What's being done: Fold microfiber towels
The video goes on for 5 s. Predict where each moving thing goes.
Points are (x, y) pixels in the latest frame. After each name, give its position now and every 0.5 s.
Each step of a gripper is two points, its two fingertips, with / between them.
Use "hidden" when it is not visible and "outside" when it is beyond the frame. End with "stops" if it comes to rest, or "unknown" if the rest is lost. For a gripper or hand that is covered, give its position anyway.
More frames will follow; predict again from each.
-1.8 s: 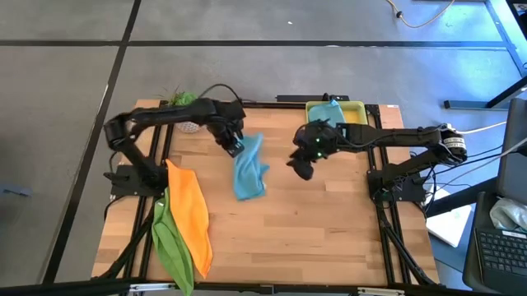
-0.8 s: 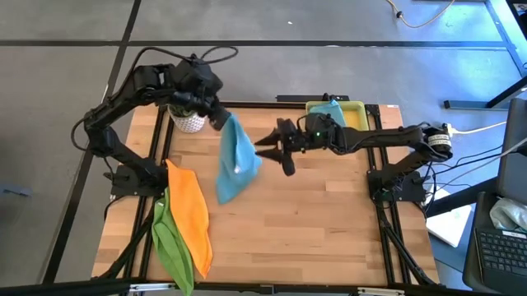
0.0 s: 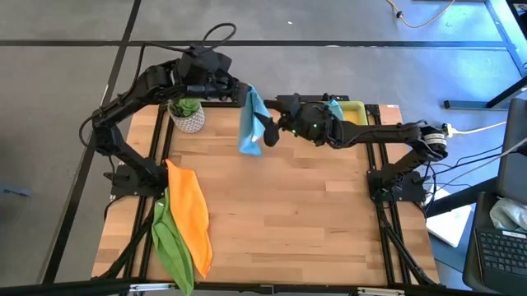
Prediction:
blue microfiber towel: (253, 123) (252, 132) (259, 125) (254, 121) (251, 118) (251, 120) (252, 121) (253, 128) (249, 111) (254, 131) (262, 161)
robot's left gripper: (251, 89)/(251, 89) (260, 89)/(260, 89) (256, 89)/(256, 89) (252, 86)/(252, 86) (251, 83)/(251, 83) (252, 83)/(252, 83) (253, 87)/(253, 87) (235, 94)/(235, 94) (217, 80)/(217, 80) (220, 145)/(220, 145) (226, 202)/(226, 202)
robot's right gripper: (254, 113)/(263, 102) (247, 112)/(256, 103) (253, 116)/(259, 107) (259, 136)/(264, 127) (257, 140)/(262, 132) (255, 125)/(261, 118) (265, 120)/(271, 115) (270, 102)/(270, 102) (273, 78)/(273, 78) (286, 165)/(286, 165) (303, 212)/(303, 211)

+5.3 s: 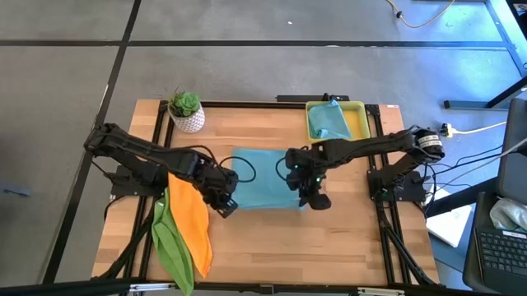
robot's left gripper: (223, 208)/(223, 208) (226, 164)/(226, 164) (233, 161)/(233, 161) (225, 187)/(225, 187) (217, 213)/(217, 213) (225, 175)/(225, 175) (227, 164)/(227, 164) (230, 157)/(230, 158) (225, 151)/(228, 154) (230, 174)/(231, 178) (236, 184)/(235, 189)
robot's right gripper: (300, 207)/(300, 207) (294, 167)/(294, 166) (301, 164)/(301, 164) (299, 190)/(299, 190) (299, 202)/(299, 202) (296, 180)/(296, 179) (295, 161)/(295, 160) (298, 162)/(298, 161) (296, 159)/(297, 151) (295, 178)/(295, 172) (293, 194)/(290, 186)

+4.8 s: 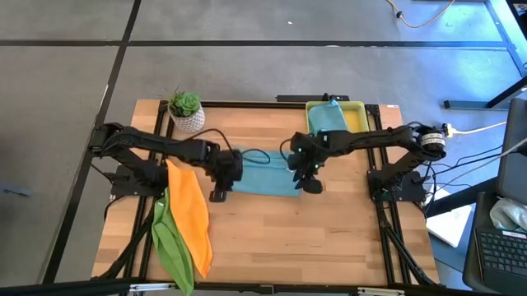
blue microfiber towel: (264, 173) (264, 173) (264, 173) (264, 175) (265, 178) (265, 183) (268, 183) stops
robot's left gripper: (232, 186)/(231, 191) (236, 187)/(235, 191) (236, 186)/(236, 191) (233, 192)/(233, 197) (232, 198)/(232, 200) (225, 189)/(225, 189) (236, 199)/(236, 201) (241, 199)/(240, 207) stops
robot's right gripper: (296, 190)/(294, 182) (298, 198)/(296, 190) (295, 197)/(294, 188) (295, 203)/(293, 195) (294, 204)/(294, 203) (296, 195)/(296, 195) (299, 193)/(299, 193) (300, 195)/(300, 195) stops

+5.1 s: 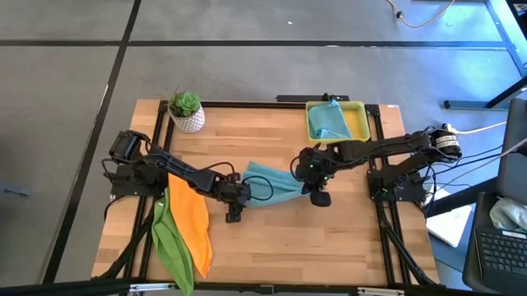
blue microfiber towel: (270, 184) (272, 177) (274, 160) (266, 148) (263, 175) (259, 185) (261, 186) (264, 184) (269, 177) (271, 172) (271, 173)
robot's left gripper: (243, 199)/(243, 208) (236, 199)/(236, 200) (232, 150)/(232, 151) (224, 150)/(224, 150) (225, 192)/(225, 192) (224, 201)/(224, 201) (232, 204)/(232, 204) (241, 203)/(241, 203) (249, 214)/(249, 214) (259, 203)/(259, 203) (262, 201)/(262, 201)
robot's right gripper: (302, 194)/(302, 193) (301, 185)/(301, 184) (298, 147)/(298, 146) (299, 156)/(299, 156) (299, 188)/(299, 187) (303, 187)/(303, 182) (292, 168)/(294, 163) (285, 181)/(286, 177) (284, 163)/(285, 160) (290, 164)/(291, 161) (285, 193)/(284, 190)

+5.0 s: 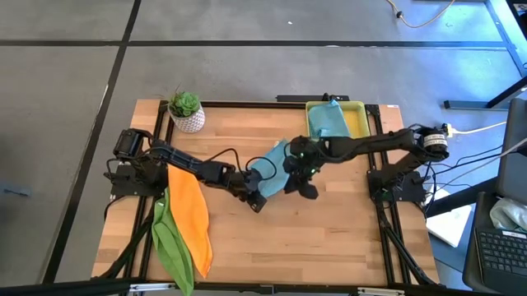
blue microfiber towel: (271, 173) (270, 177) (272, 188) stops
robot's left gripper: (262, 201)/(262, 201) (269, 200)/(270, 202) (267, 208)/(268, 211) (243, 213)/(242, 218) (243, 214)/(243, 220) (234, 199)/(233, 206) (227, 193)/(226, 200) (219, 195)/(218, 202) (220, 188)/(220, 196) (220, 186)/(221, 194) (222, 184)/(222, 191)
robot's right gripper: (285, 193)/(284, 190) (281, 192)/(280, 188) (286, 196)/(286, 192) (293, 212)/(292, 210) (298, 218)/(295, 211) (292, 226)/(287, 214) (287, 236)/(281, 225) (283, 231)/(278, 220) (292, 233)/(289, 224) (285, 230)/(285, 224) (283, 229)/(282, 229)

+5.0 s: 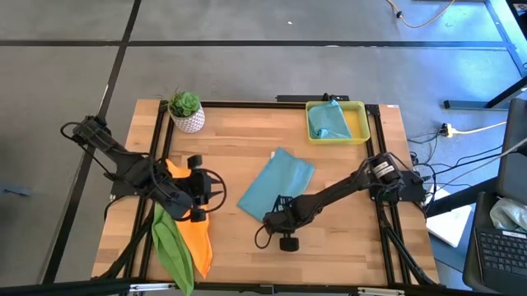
blue microfiber towel: (276, 188) (276, 190) (276, 192) (272, 201) (271, 203) stops
robot's left gripper: (222, 184)/(222, 191) (219, 187)/(218, 194) (220, 201)/(218, 207) (228, 211)/(227, 213) (229, 207)/(229, 207) (226, 213)/(226, 213) (232, 217)/(229, 221) (234, 219)/(231, 223) (227, 222)/(224, 226) (231, 222)/(229, 226) (231, 221)/(228, 225)
robot's right gripper: (283, 229)/(282, 229) (280, 225)/(280, 225) (279, 228)/(279, 228) (269, 234)/(269, 233) stops

